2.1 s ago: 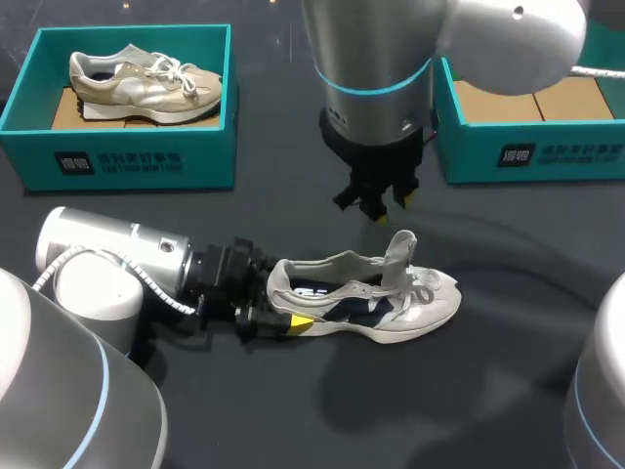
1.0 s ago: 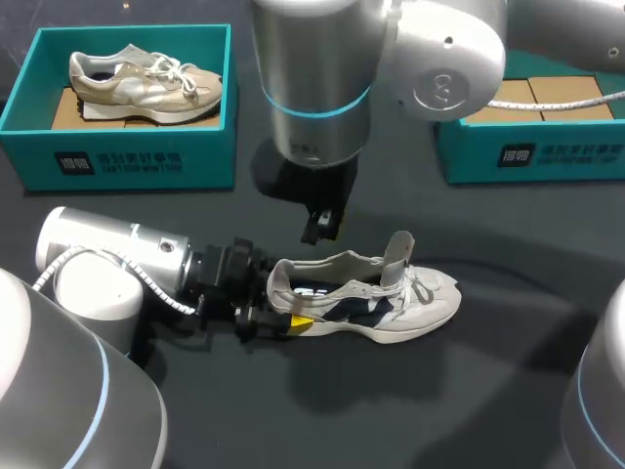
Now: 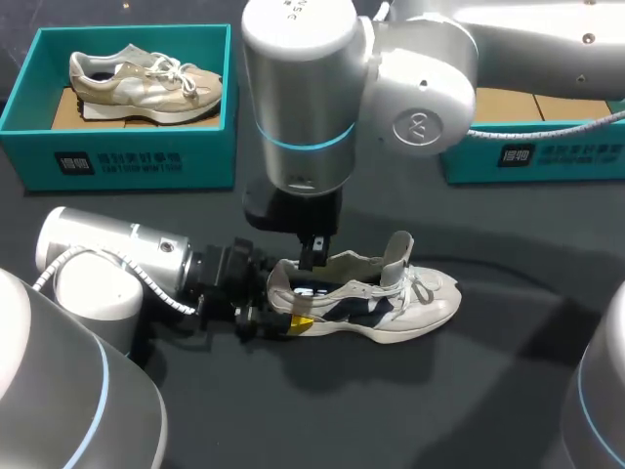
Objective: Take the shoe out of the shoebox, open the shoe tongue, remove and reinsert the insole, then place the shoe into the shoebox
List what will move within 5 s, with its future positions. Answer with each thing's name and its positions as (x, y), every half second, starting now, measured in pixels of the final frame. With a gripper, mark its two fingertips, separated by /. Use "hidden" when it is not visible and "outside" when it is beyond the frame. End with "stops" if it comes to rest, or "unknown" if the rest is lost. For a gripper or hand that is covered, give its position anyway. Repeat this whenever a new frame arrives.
robot's right gripper: (317, 270)/(317, 270) (322, 281)/(322, 281) (327, 282)/(327, 282) (334, 286)/(334, 286) (348, 287)/(348, 287) (357, 299)/(358, 283) (354, 307)/(355, 293) (354, 307)/(355, 297) (354, 308)/(354, 304) (352, 307)/(352, 305) (358, 301)/(358, 299)

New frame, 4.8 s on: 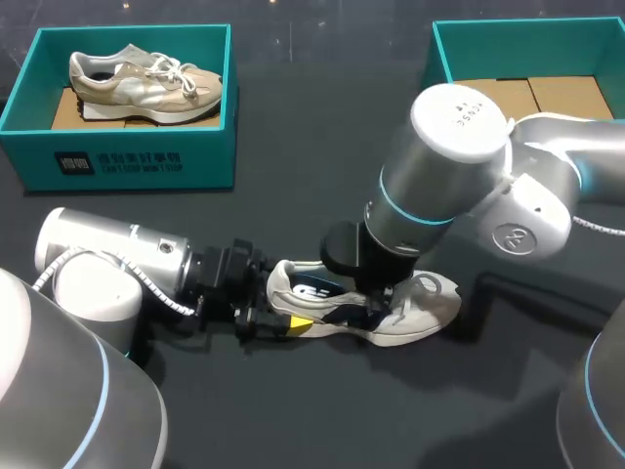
black insole with white logo: (361, 300) (361, 297) (361, 290) (355, 285) (346, 281) (343, 279) (343, 279) (343, 279) (343, 279) (342, 279) (333, 276)
robot's right gripper: (356, 305)/(357, 303) (363, 294)/(363, 292) (370, 280)/(370, 278) (368, 279)/(367, 277) (345, 272)/(344, 270) (335, 275)/(331, 256) (331, 271)/(329, 254) (324, 268)/(320, 253) (318, 276)/(315, 262) (315, 281)/(312, 270) (300, 272)/(300, 270)

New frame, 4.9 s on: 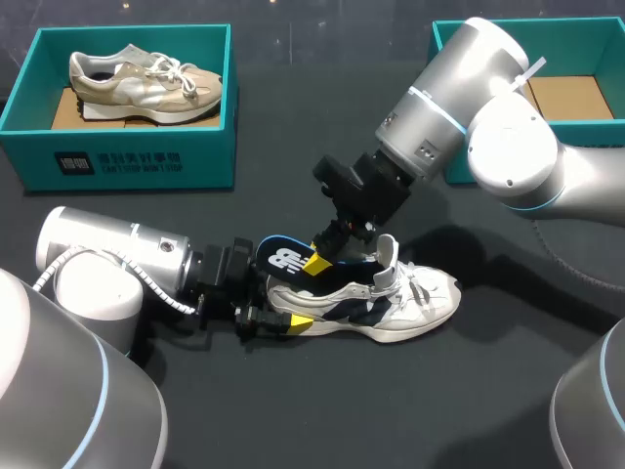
black insole with white logo: (338, 278) (314, 268) (289, 233) (319, 202) (350, 176) (387, 164) (416, 172) (440, 189) (465, 204) (432, 221) (426, 224)
robot's right gripper: (306, 274)/(306, 272) (285, 264)/(284, 262) (262, 226)/(261, 224) (290, 215)/(288, 213) (323, 161)/(321, 160) (342, 137)/(340, 135) (405, 149)/(403, 148) (425, 148)/(424, 146) (452, 171)/(450, 169) (415, 187)/(414, 185) (412, 191)/(411, 189)

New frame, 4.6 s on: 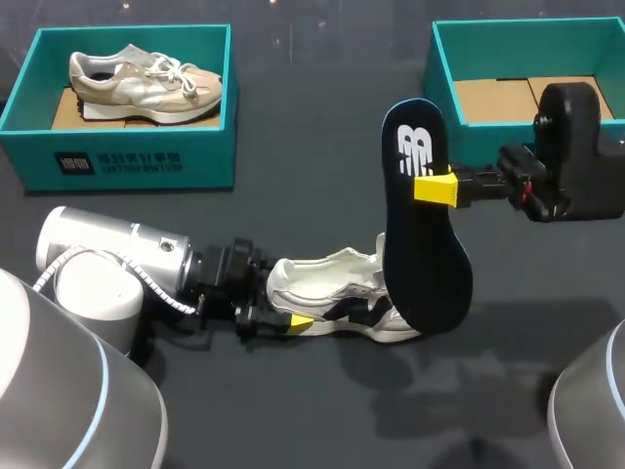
robot's left gripper: (314, 283)/(312, 322) (314, 281)/(310, 324) (296, 280)/(291, 326) (282, 273)/(274, 318) (268, 254)/(266, 299) (265, 250)/(264, 295) (279, 243)/(277, 290) (290, 244)/(287, 291) (318, 231)/(314, 279) (338, 236)/(337, 278) (347, 260)/(346, 283)

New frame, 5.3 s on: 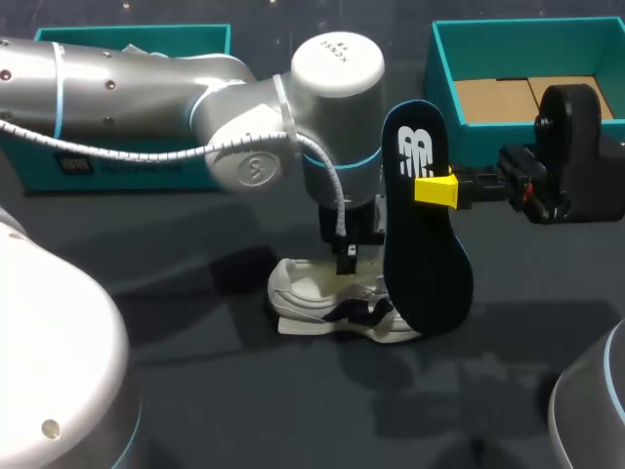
white and navy sneaker: (365, 297) (352, 289) (341, 282) (330, 277) (316, 290) (315, 307) (321, 315) (327, 318) (333, 320) stops
robot's left gripper: (348, 272)/(347, 277) (351, 270)/(351, 271) (339, 255)/(338, 256) (330, 243)/(328, 244) (323, 263)/(321, 263) (326, 280)/(324, 281) (333, 291)/(331, 291) (344, 296)/(342, 296) (370, 294)/(345, 296) (393, 238)/(339, 255) (370, 212)/(319, 237)

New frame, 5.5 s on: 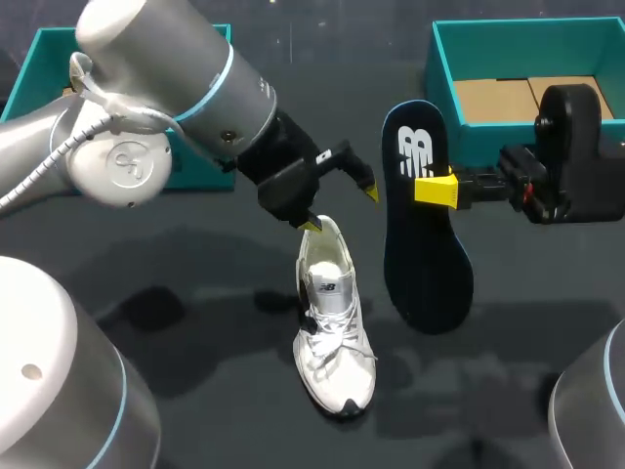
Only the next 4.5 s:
black insole with white logo: (426, 225) (426, 225) (426, 225) (433, 224) (438, 219) (430, 200) (419, 189) (403, 188) (390, 187) (377, 186)
robot's left gripper: (372, 198)/(323, 227) (355, 171)/(316, 208) (342, 163)/(314, 204) (339, 142)/(322, 186) (330, 144)/(317, 187) (330, 142)/(317, 186) (338, 144)/(327, 188) (348, 142)/(337, 186) (354, 143)/(344, 187) (359, 152)/(353, 182)
robot's right gripper: (413, 190)/(412, 188) (413, 190)/(412, 188) (413, 190)/(412, 188) (426, 181)/(425, 180) (430, 171)/(429, 171) (424, 147)/(423, 148) (412, 136)/(411, 138) (396, 135)/(395, 137) (375, 128)/(375, 130) (365, 129)/(365, 132)

